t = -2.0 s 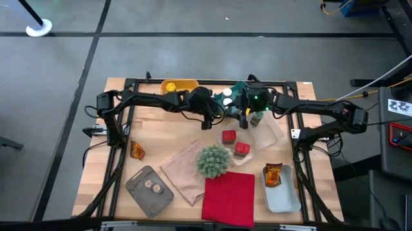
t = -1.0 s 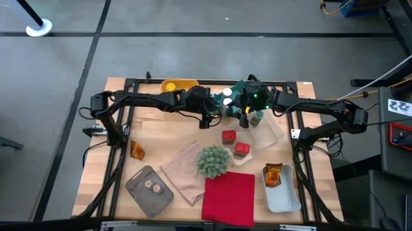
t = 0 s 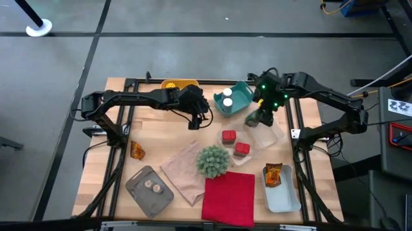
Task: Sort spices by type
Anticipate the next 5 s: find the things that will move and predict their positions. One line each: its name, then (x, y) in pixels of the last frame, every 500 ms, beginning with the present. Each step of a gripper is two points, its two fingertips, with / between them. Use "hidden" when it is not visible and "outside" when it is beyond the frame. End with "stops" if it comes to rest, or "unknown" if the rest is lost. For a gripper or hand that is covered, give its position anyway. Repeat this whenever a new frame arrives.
green-capped spice jar: (253, 119) (265, 122) (261, 125) stops
robot's left gripper: (209, 107)/(208, 119) (209, 107)/(208, 119) (209, 107)/(208, 119) (209, 107)/(208, 119) (194, 110)/(192, 122) (154, 123)/(158, 134) (144, 129)/(152, 137) (142, 134)/(151, 142) (131, 143)/(141, 150) (127, 149)/(138, 155) (131, 148)/(141, 154)
robot's right gripper: (256, 118)/(258, 111) (269, 122)/(272, 115) (264, 129)/(267, 122) (262, 130)/(266, 122) (264, 131)/(268, 122) stops

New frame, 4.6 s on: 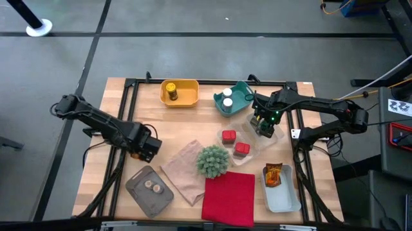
orange-brown spice packet: (137, 151) (137, 151) (138, 151) (153, 148) (173, 144) (191, 140) (203, 140) (215, 143) (221, 143) stops
robot's left gripper: (129, 150)/(139, 156) (132, 148)/(141, 154) (135, 149)/(143, 153) (142, 152)/(142, 153) (156, 146)/(156, 146) (190, 141)/(190, 141) (203, 141)/(203, 141) (216, 144)/(216, 144) (224, 144)/(224, 144) stops
robot's right gripper: (266, 132)/(270, 123) (266, 132)/(270, 123) (266, 132)/(271, 123) (268, 125)/(273, 116) (268, 124)/(272, 115) (249, 128)/(249, 119) (232, 130)/(229, 119) (226, 139)/(224, 127) (223, 142)/(222, 130) (221, 142)/(221, 135) (221, 141)/(221, 140)

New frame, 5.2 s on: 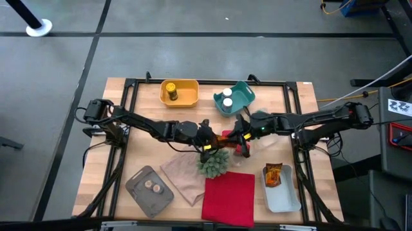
orange-brown spice packet: (223, 141) (236, 139) (244, 150) (258, 161) (266, 175) (271, 182) (272, 179) (274, 178) (275, 176) (279, 182) (280, 191)
robot's left gripper: (224, 141)/(224, 146) (224, 140)/(224, 147) (228, 145)/(227, 152) (227, 148)/(226, 155) (227, 148)/(226, 155) (227, 148)/(226, 155) (227, 148)/(226, 155) (227, 148)/(226, 155) (227, 148)/(226, 155) (227, 148)/(226, 155) (224, 145)/(223, 152)
robot's right gripper: (222, 140)/(222, 140) (238, 139)/(238, 139) (245, 148)/(245, 148) (262, 161)/(262, 161) (268, 181)/(268, 181) (271, 186)/(271, 186) (271, 177)/(271, 176) (274, 179)/(274, 178) (274, 181)/(275, 176) (279, 182)/(280, 174) (280, 175)/(281, 168)

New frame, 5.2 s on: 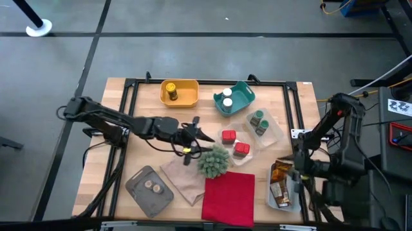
robot's left gripper: (216, 143)/(215, 150) (194, 126)/(195, 133) (173, 121)/(174, 127) (165, 119)/(166, 125) stops
robot's right gripper: (277, 170)/(278, 161) (258, 157)/(258, 148) (257, 143)/(256, 135) (252, 132)/(251, 125) (264, 129)/(264, 122) (265, 132)/(265, 126) (260, 134)/(260, 128) (259, 129)/(260, 123) (259, 125)/(260, 119) stops

